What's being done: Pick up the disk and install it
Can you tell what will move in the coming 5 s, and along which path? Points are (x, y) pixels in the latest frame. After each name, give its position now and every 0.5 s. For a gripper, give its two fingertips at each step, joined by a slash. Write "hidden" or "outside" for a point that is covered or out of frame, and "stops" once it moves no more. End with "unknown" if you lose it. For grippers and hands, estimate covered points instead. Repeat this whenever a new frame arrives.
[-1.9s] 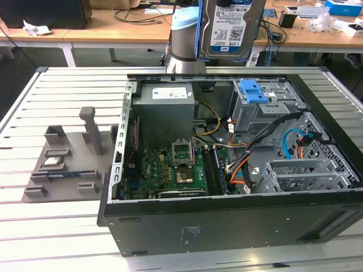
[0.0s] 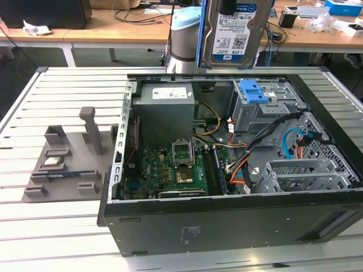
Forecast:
hard drive in blue caddy: (233, 24) (234, 26) (235, 27) (236, 29) (237, 31) (238, 32) (239, 34) (240, 36) (241, 38) (242, 40) (243, 41)
gripper: (228, 8)/(231, 16) (229, 11)/(233, 18) (230, 12)/(233, 20) (231, 14)/(234, 22) (232, 16)/(235, 24) (233, 18)/(236, 26) (234, 20)/(237, 29) (235, 22)/(238, 31) (236, 24)/(239, 33) (236, 26)/(240, 35) (237, 28)/(241, 37)

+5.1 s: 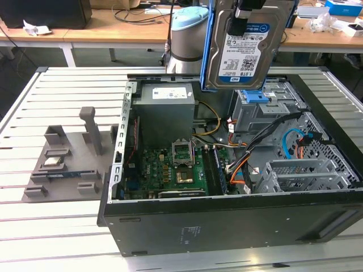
hard drive in blue caddy: (243, 41) (245, 43) (246, 46) (247, 48) (248, 50) (249, 52) (252, 57) (256, 64) (259, 70) (263, 76) (266, 82)
gripper: (237, 28)/(241, 38) (238, 30)/(242, 40) (239, 32)/(243, 42) (240, 34)/(244, 44) (241, 36)/(245, 46) (242, 38)/(247, 49) (243, 41)/(248, 51) (244, 43)/(249, 54) (253, 60)/(258, 73) (255, 64)/(261, 78) (257, 68)/(263, 82)

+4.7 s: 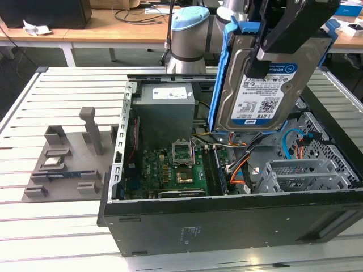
hard drive in blue caddy: (264, 79) (267, 84) (270, 89) (273, 94) (276, 97) (278, 100) (280, 103) (285, 103) (292, 103) (302, 103) (310, 103)
gripper: (256, 66)/(262, 80) (259, 71)/(265, 85) (261, 75)/(267, 90) (264, 80)/(271, 96) (266, 86)/(274, 102) (269, 90)/(276, 108) (269, 90)/(277, 108) (270, 90)/(278, 108) (280, 90)/(288, 108) (288, 90)/(297, 108) (297, 91)/(306, 108)

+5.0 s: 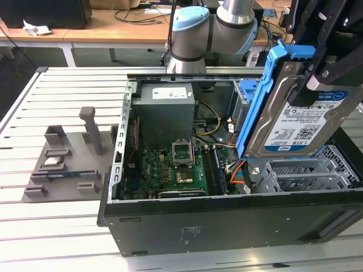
hard drive in blue caddy: (310, 103) (316, 103) (324, 103) (335, 103) (346, 103) (354, 104) (358, 107) (361, 110) (362, 113) (362, 115) (362, 117)
gripper: (297, 91)/(306, 108) (303, 91)/(313, 108) (311, 91)/(322, 108) (322, 91)/(333, 108) (332, 92)/(344, 108) (342, 92)/(354, 109) (345, 95)/(357, 111) (345, 99)/(358, 116) (348, 102)/(360, 118) (350, 103)/(362, 119) (354, 105)/outside

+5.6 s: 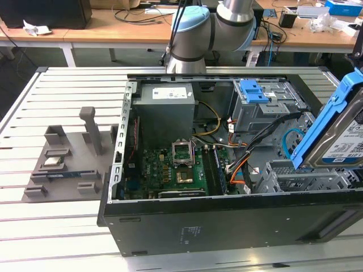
hard drive in blue caddy: (362, 120) (361, 123) (356, 123) (348, 121) (343, 122) (340, 123) (339, 124) (338, 125) (336, 126) (333, 129) (328, 133)
gripper: (354, 110)/outside (349, 114)/(361, 129) (341, 110)/(352, 125) (335, 110)/(345, 125) (330, 110)/(339, 124) (329, 110)/(338, 124) (329, 110)/(338, 125) (329, 111)/(338, 125) (327, 113)/(336, 127) (323, 118)/(332, 132) (320, 120)/(328, 133)

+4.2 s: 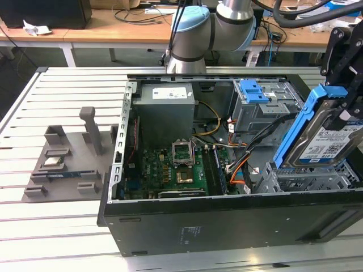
hard drive in blue caddy: (336, 126) (331, 130) (327, 135) (322, 139) (317, 143) (314, 146) (311, 150) (307, 156) (302, 164) (298, 172) (294, 178)
gripper: (326, 115)/(335, 129) (321, 118)/(330, 132) (318, 122)/(326, 136) (313, 129)/(321, 143) (310, 134)/(317, 148) (307, 139)/(314, 152) (304, 143)/(310, 156) (303, 143)/(310, 157) (303, 141)/(311, 158) (303, 144)/(310, 157) (305, 148)/(307, 152)

